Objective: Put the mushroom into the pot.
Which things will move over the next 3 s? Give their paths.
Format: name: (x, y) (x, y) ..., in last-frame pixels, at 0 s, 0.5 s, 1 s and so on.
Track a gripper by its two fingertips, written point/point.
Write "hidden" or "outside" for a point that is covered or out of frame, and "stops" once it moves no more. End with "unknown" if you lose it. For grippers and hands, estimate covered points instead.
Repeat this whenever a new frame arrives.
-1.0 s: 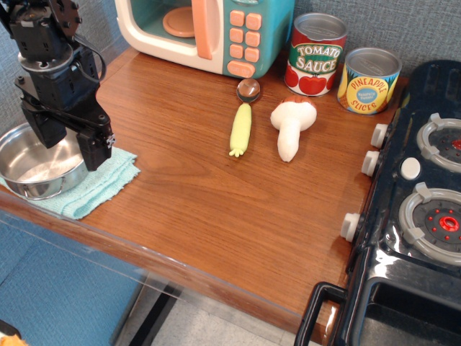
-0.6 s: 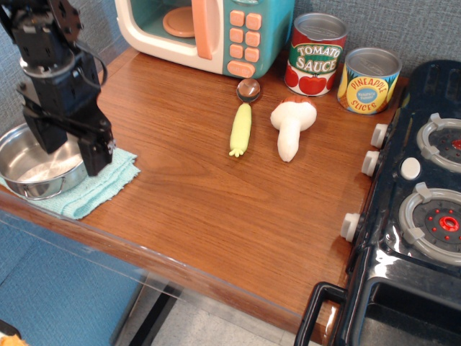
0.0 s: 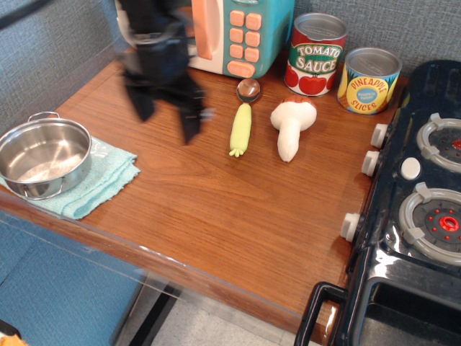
white toy mushroom with red cap: (292, 125) (292, 125) (292, 125) (284, 109) (273, 81) (138, 80) (28, 110)
black robot gripper: (145, 119)/(189, 141) (237, 117)/(282, 134) (256, 145)/(299, 161) (260, 139)/(286, 148) (249, 118)/(266, 122) (109, 119)/(127, 125) (0, 147)/(14, 153)

